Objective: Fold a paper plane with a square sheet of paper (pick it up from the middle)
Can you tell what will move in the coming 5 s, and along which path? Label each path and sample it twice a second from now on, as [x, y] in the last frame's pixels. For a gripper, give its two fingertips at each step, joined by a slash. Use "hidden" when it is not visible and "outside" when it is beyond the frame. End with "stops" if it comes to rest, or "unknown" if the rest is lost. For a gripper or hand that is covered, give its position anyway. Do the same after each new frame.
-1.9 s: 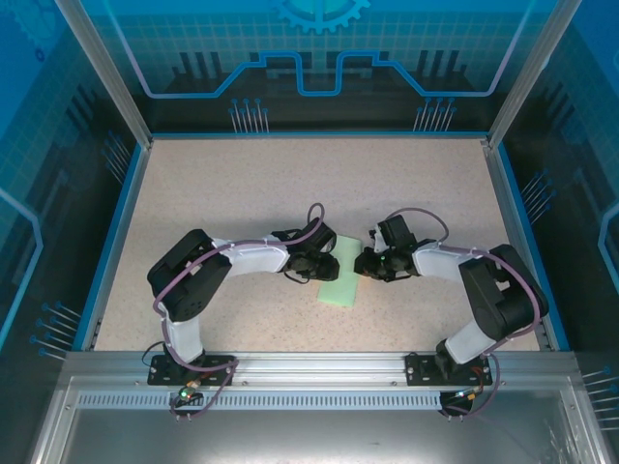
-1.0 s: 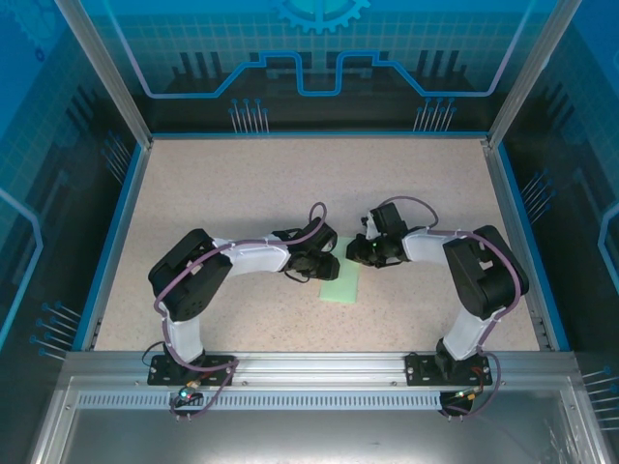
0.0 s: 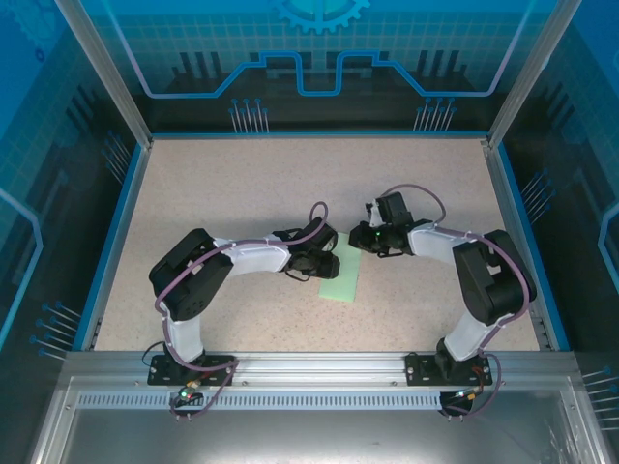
robot's left gripper: [322, 270]/[332, 271] [322, 270]/[332, 271] [322, 270]/[332, 271] [322, 269]/[332, 271] [323, 269]/[334, 270] [315, 268]/[330, 269] [304, 290]/[322, 284] [320, 292]/[329, 286] [312, 294]/[322, 288] [321, 288]/[321, 288] [329, 286]/[329, 286]
robot's right gripper: [351, 241]/[354, 242] [348, 241]/[351, 242] [351, 240]/[354, 241] [368, 237]/[372, 239] [352, 262]/[356, 263] [352, 268]/[355, 269] [353, 268]/[355, 269] [353, 268]/[355, 269] [354, 269]/[356, 270] stops

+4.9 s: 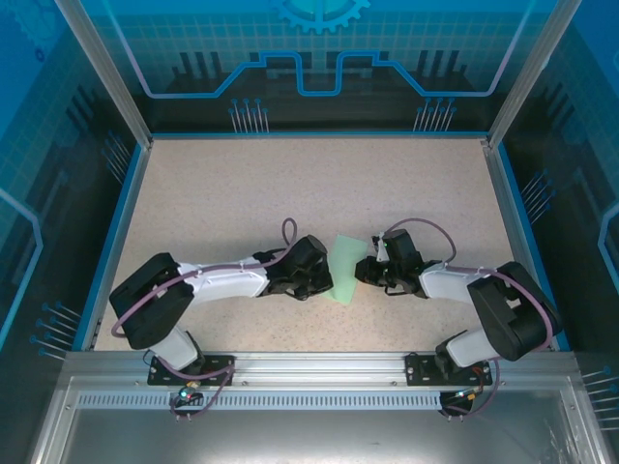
robot's left gripper: [328, 285]/[328, 285] [337, 285]/[338, 285] [347, 281]/[347, 281] [352, 279]/[352, 279] [352, 280]/[352, 280] [353, 277]/[353, 277] stops
robot's right gripper: [356, 272]/[359, 272] [358, 270]/[360, 271] [359, 256]/[362, 257] stops

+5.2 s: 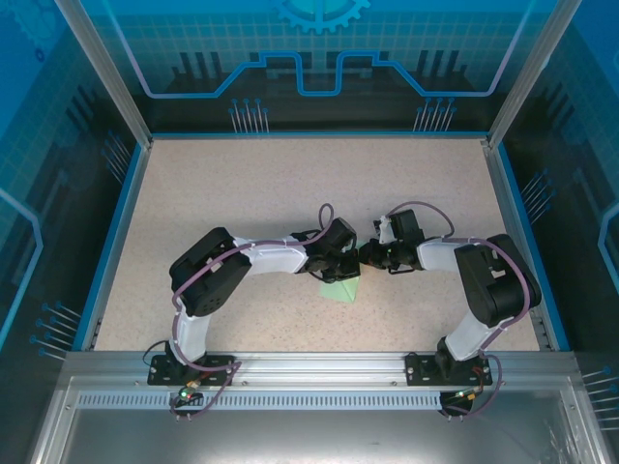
robot's left gripper: [355, 274]/[355, 274] [355, 276]/[355, 276] [355, 275]/[359, 274] [356, 275]/[365, 272] [357, 274]/[370, 268] [357, 273]/[371, 267] [357, 273]/[370, 266] [356, 273]/[370, 266] [348, 263]/[362, 255] [338, 255]/[351, 250] [348, 280]/[353, 278]
robot's right gripper: [359, 258]/[361, 259] [359, 258]/[361, 259] [361, 257]/[364, 258] [372, 267]/[376, 268] [366, 289]/[367, 289] [354, 291]/[354, 291] stops

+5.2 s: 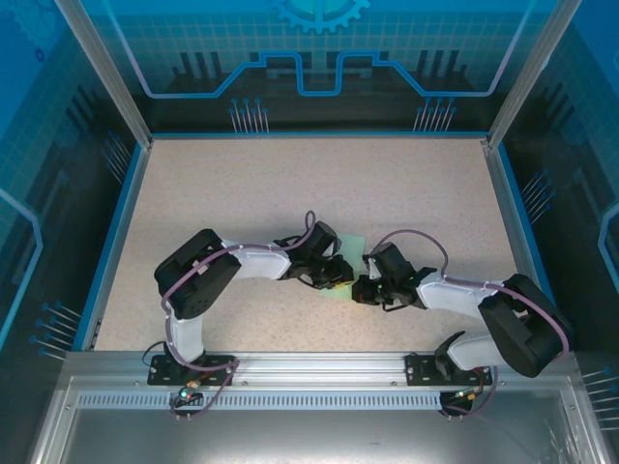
robot's left gripper: [348, 283]/[352, 281] [344, 283]/[347, 282] [340, 275]/[343, 273] [331, 262]/[334, 261] [330, 259]/[334, 258] stops
robot's right gripper: [354, 295]/[354, 295] [354, 295]/[355, 295] [355, 295]/[355, 295] [355, 295]/[355, 295] [361, 299]/[361, 299] [348, 285]/[348, 285] [349, 293]/[349, 293] [350, 268]/[351, 268] [351, 268]/[351, 268] [355, 264]/[355, 264] [356, 262]/[356, 262]

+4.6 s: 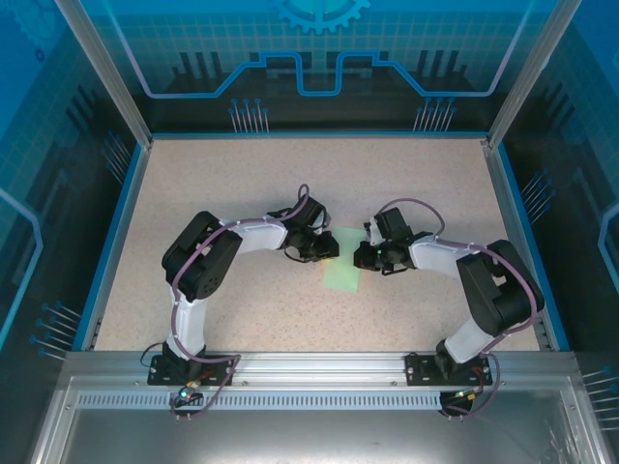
light green folded paper: [345, 260] [345, 260] [345, 259] [345, 258] [346, 257] [346, 256] [346, 256] [346, 256] [346, 255] [346, 249] [347, 244]
robot's left gripper: [331, 257]/[335, 256] [331, 257]/[336, 256] [331, 257]/[336, 256] [333, 256]/[338, 254] [332, 252]/[339, 250] [321, 260]/[336, 255] [335, 262]/[348, 256] [339, 264]/[345, 261] [341, 263]/[342, 263] [345, 245]/[346, 245] [347, 237]/[348, 237]
robot's right gripper: [356, 262]/[356, 262] [357, 262]/[357, 262] [365, 262]/[365, 263] [352, 266]/[354, 266] [354, 273]/[362, 273] [357, 272]/[361, 272] [360, 273]/[364, 273] [360, 272]/[363, 273] [359, 266]/[367, 267] [355, 256]/[365, 263] [351, 245]/[357, 255]

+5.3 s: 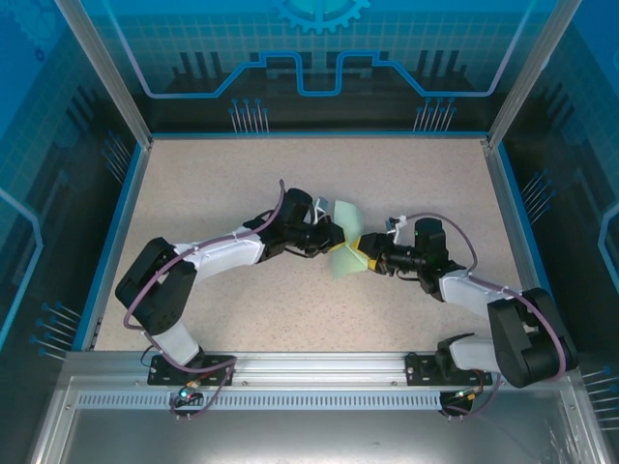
light green folded paper: [347, 241] [350, 240] [352, 235] [353, 240] [360, 234] [364, 231] [345, 251] [334, 264] stops
robot's left gripper: [345, 241]/[346, 241] [344, 244]/[347, 243] [342, 244]/[347, 240] [335, 248]/[347, 240] [313, 238]/[331, 230] [296, 232]/[314, 223] [278, 229]/[296, 219] [263, 231]/[281, 220] [272, 247]/[289, 237] [300, 269]/[318, 261] [315, 256]/[327, 251]
robot's right gripper: [352, 245]/[357, 254] [355, 246]/[357, 251] [356, 249]/[357, 251] [358, 252]/[358, 253] [377, 243]/[377, 243] [378, 248]/[378, 248] [351, 266]/[353, 265] [328, 281]/[335, 277] [326, 275]/[341, 270] [348, 273]/[362, 273] [351, 273]/[364, 274]

